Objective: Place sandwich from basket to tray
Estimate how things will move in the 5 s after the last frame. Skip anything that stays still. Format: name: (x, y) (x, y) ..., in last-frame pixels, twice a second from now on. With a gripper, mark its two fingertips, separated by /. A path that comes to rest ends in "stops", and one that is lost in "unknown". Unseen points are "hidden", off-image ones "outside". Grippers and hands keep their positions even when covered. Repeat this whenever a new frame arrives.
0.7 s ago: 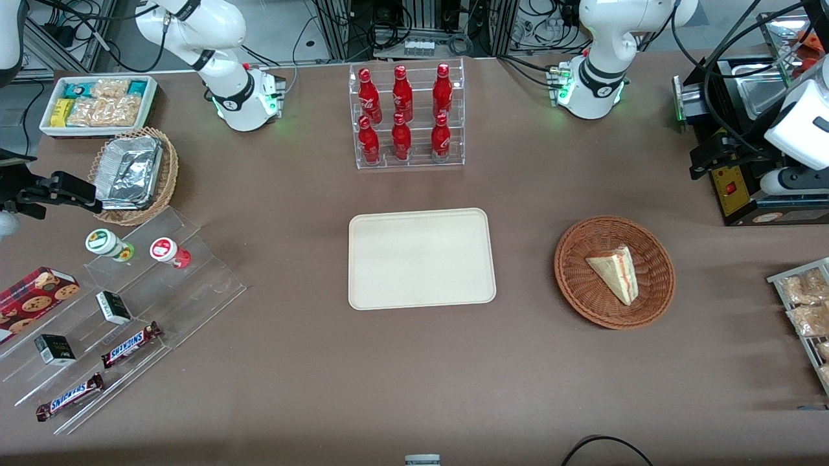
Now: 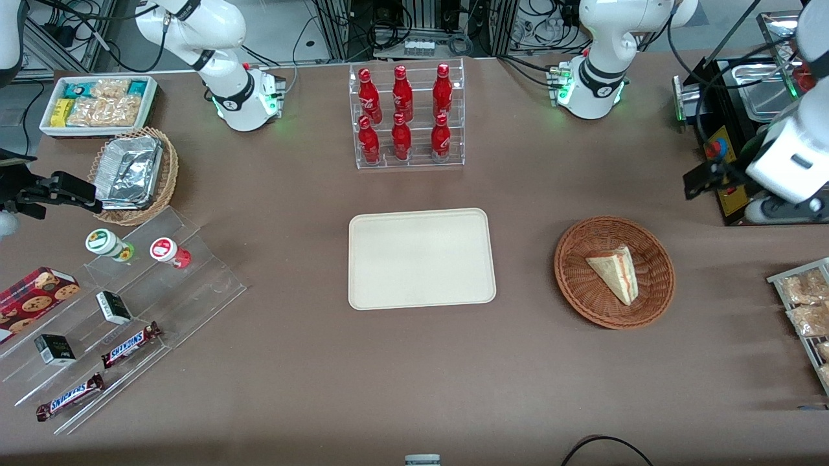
triangular sandwich: (617, 273) (617, 273) (617, 273) (617, 273) (617, 273) (617, 273) (617, 273) (617, 273) (618, 274) (601, 269) (546, 262)
gripper: (689, 194)/(744, 190) (654, 237)/(699, 228) (620, 256)/(656, 241) (609, 260)/(641, 244) (607, 266)/(638, 250) (609, 267)/(641, 252) (607, 268)/(638, 253) (607, 267)/(632, 255) (616, 267)/(626, 262) (610, 253)/(616, 251) (545, 234)/(552, 233)

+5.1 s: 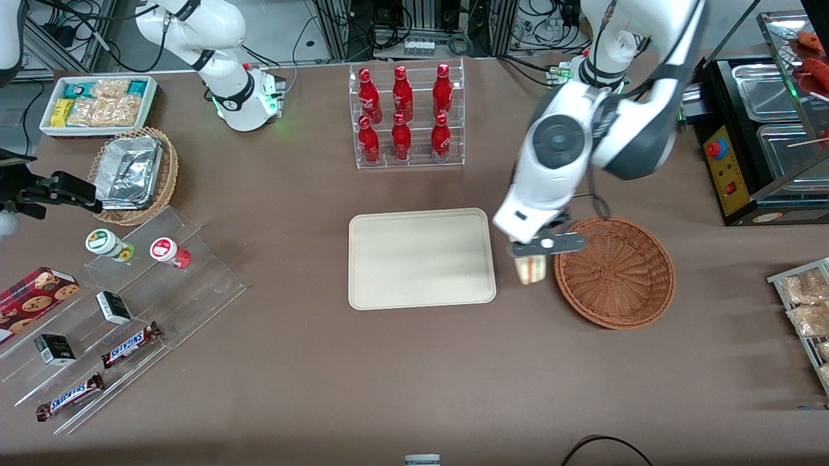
triangular sandwich: (528, 261) (460, 258) (434, 254) (429, 251) (424, 248) stops
gripper: (526, 233)/(533, 232) (458, 238)/(464, 238) (434, 236)/(440, 237) (425, 233)/(430, 233) (423, 234)/(428, 234) (413, 236)/(434, 236) (429, 236)/(468, 231) (526, 213)/(574, 204) (622, 185)/(675, 181) (671, 166)/(727, 165) (700, 166)/(757, 166)

